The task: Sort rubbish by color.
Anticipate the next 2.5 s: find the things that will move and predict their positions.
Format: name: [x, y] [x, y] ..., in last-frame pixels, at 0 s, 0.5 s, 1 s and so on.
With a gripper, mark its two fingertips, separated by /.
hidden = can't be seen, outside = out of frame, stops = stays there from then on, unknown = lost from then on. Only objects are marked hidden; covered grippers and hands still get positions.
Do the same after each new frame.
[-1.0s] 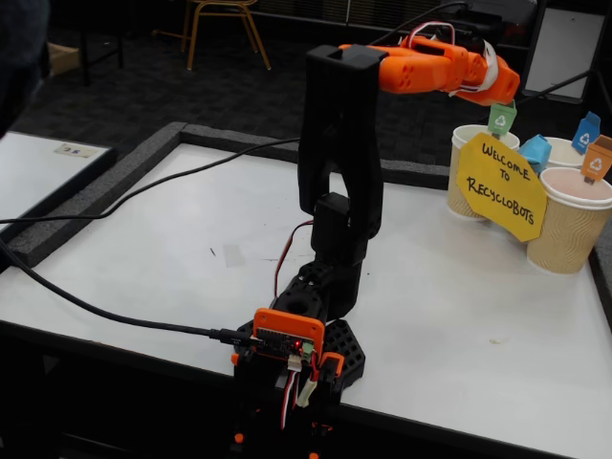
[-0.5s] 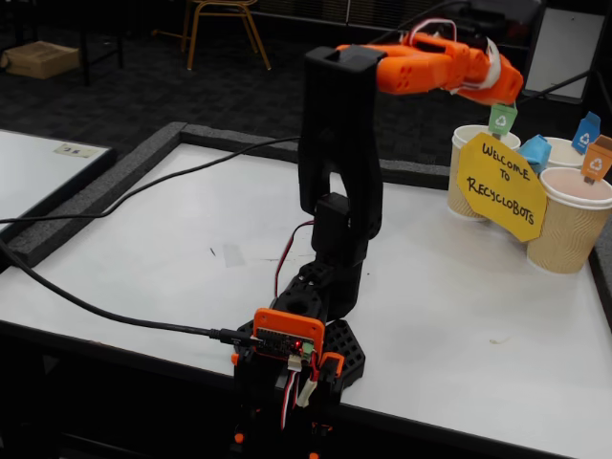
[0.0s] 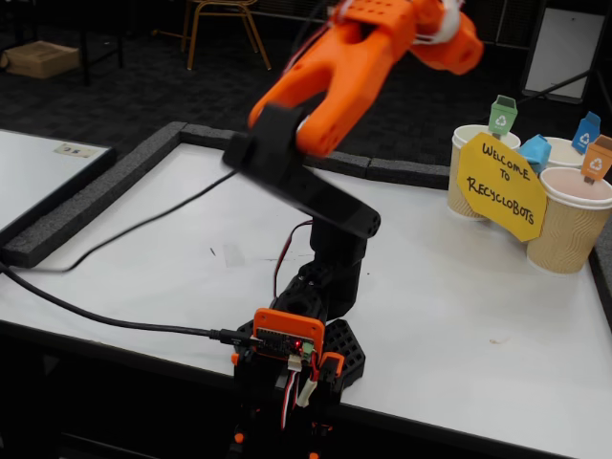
gripper: [471, 65]/[471, 65] [426, 84]/[426, 84] [406, 101]/[406, 101] [369, 203]/[369, 203] [345, 231]/[345, 231] [340, 241]/[341, 241]

